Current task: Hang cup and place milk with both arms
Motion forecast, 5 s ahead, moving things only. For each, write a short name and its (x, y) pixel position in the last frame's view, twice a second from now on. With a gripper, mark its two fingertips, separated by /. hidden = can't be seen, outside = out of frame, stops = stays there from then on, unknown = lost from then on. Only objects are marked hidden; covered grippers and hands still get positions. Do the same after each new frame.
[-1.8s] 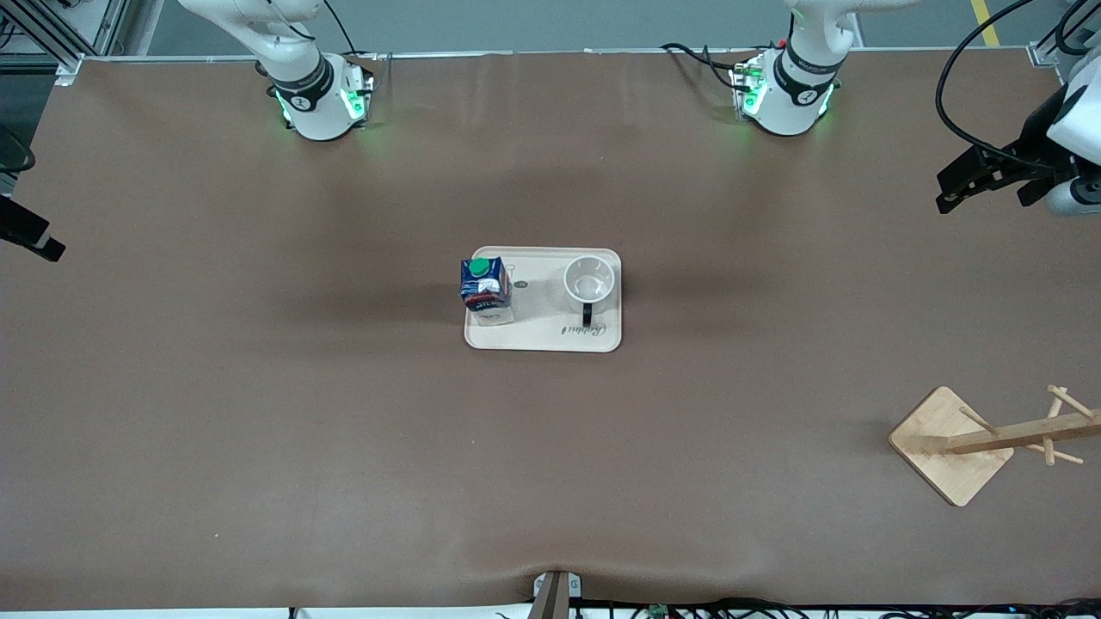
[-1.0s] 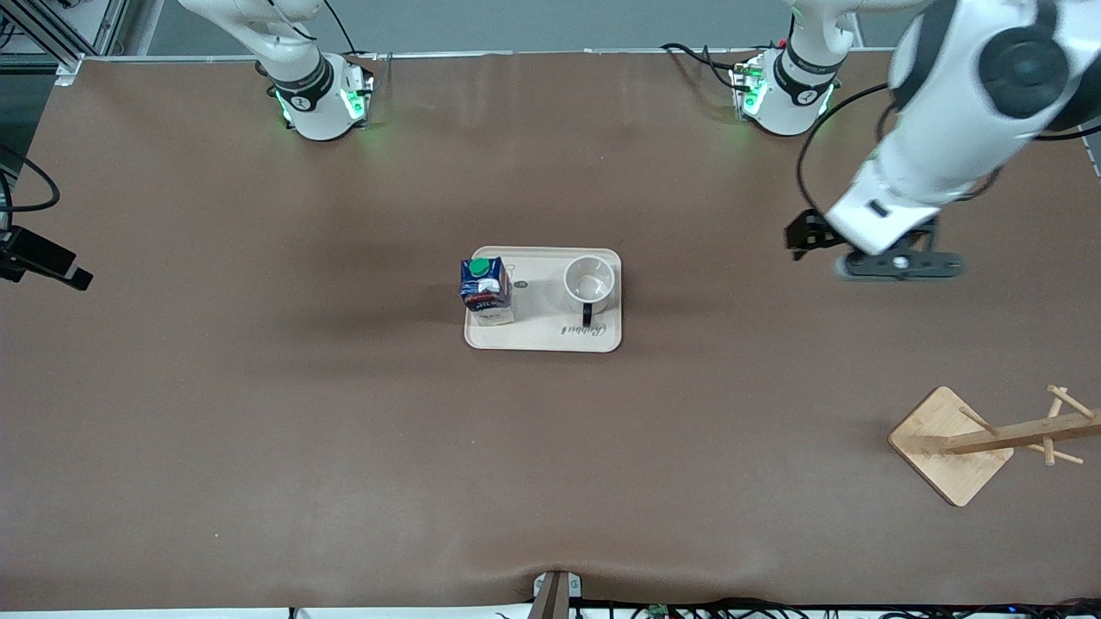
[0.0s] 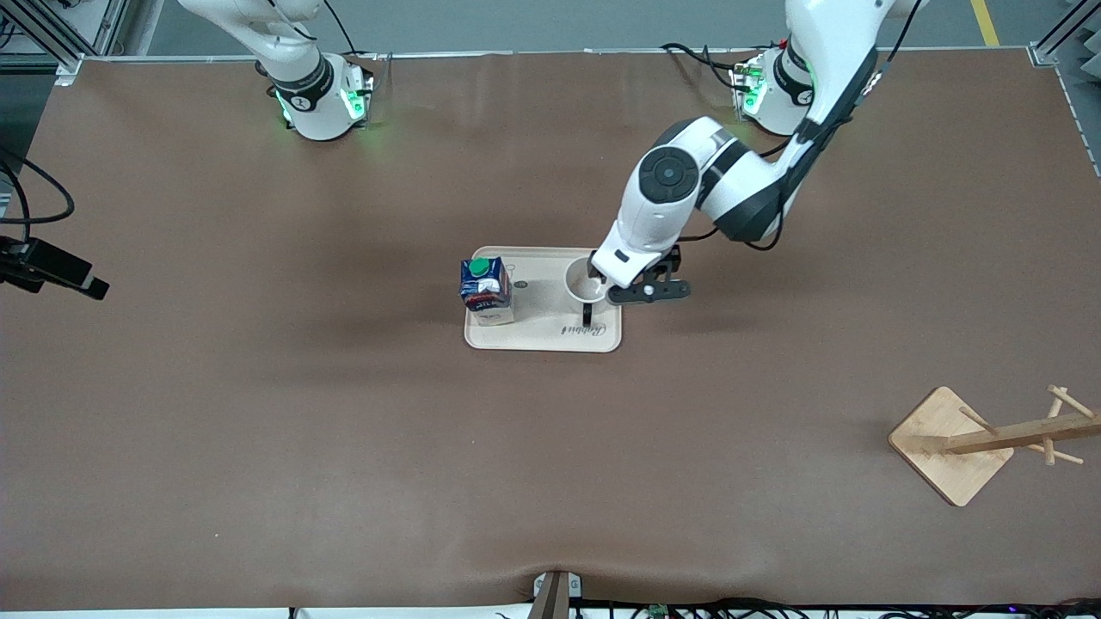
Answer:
white smiley mug: (590, 284) (590, 284) (593, 291) (622, 317) (691, 346) (788, 360) (880, 364) (947, 348) (988, 337) (1012, 327) (1026, 333)
blue milk carton: (487, 289) (487, 289) (487, 289) (487, 289) (487, 289) (487, 289) (487, 289) (487, 289) (426, 294) (237, 326) (205, 335)
robot's left gripper: (603, 278)/(650, 275) (593, 282)/(624, 281) (610, 291)/(613, 291) (634, 313)/(636, 313) (718, 340)/(721, 339) (816, 353)/(819, 352) (907, 360)/(910, 360) (979, 349)/(982, 349) (1024, 342)/(1028, 343) (1044, 331)/(1047, 332) (1058, 337)/(1061, 337)
robot's right gripper: (44, 286)/(103, 293) (48, 303)/(107, 310) (86, 321)/(143, 325) (120, 336)/(174, 340) (249, 325)/(303, 327) (411, 284)/(465, 288) (452, 281)/(504, 286) (463, 285)/(509, 292) (396, 293)/(436, 306) (160, 331)/(196, 339) (165, 343)/(196, 350)

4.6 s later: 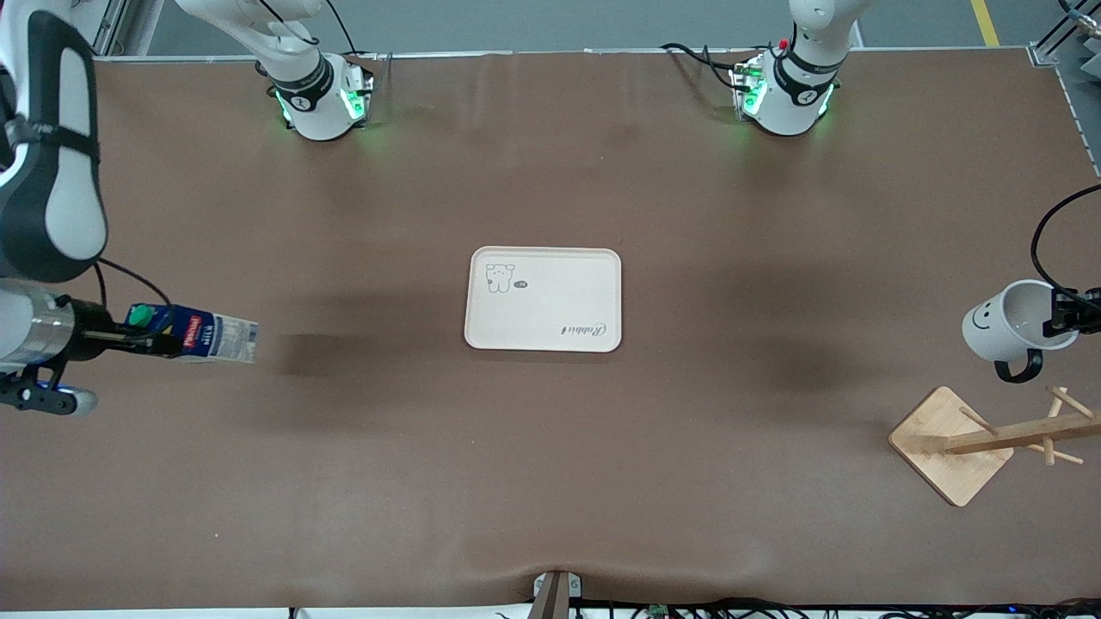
white smiley mug: (1017, 325) (1029, 335) (1040, 345) (1038, 372) (1027, 420) (1026, 421) (1030, 400) stops
blue milk carton: (194, 334) (208, 336) stops
robot's left gripper: (1048, 330)/(1051, 331) (1060, 339)/(1063, 340) (1075, 350)/(1079, 351) (1084, 357)/(1088, 358) (1064, 357)/outside (1070, 330)/outside (1069, 296)/outside (1045, 276)/outside (954, 239)/(1032, 240) (945, 202)/(1021, 200) (947, 200)/(1022, 194)
robot's right gripper: (142, 338)/(177, 345) (169, 342)/(199, 349) (160, 336)/(203, 346) (154, 332)/(202, 343) (118, 346)/(173, 355) (74, 313)/(148, 319) (54, 282)/(130, 288) (39, 228)/(113, 234) (25, 210)/(98, 217) (7, 207)/(82, 215) (24, 199)/(97, 207)

